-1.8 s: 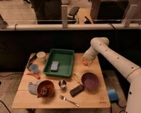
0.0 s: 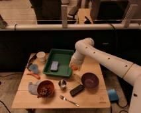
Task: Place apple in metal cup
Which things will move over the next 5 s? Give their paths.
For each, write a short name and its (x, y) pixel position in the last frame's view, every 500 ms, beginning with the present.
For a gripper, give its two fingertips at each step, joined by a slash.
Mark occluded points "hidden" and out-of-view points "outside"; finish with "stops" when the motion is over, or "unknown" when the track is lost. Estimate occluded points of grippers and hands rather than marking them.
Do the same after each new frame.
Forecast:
red-yellow apple: (75, 67) (72, 69) (69, 70) (66, 72) (64, 73) (63, 74) (62, 75) (62, 76) (61, 76) (60, 76) (60, 77)
robot's right gripper: (73, 68)/(72, 68) (68, 70)/(67, 70) (65, 72)/(64, 72) (63, 73)/(62, 73) (62, 75)/(61, 74) (61, 75)/(60, 75) (60, 76)/(59, 76) (61, 77)/(58, 77) (63, 78)/(56, 77) (64, 78)/(54, 77) (60, 79)/(58, 79)

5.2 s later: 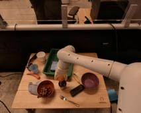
red-yellow apple: (61, 78) (61, 80) (62, 81) stops
robot's right gripper: (59, 79)/(58, 79) (59, 81)/(58, 81) (64, 83)/(54, 83) (68, 83)/(52, 83) stops

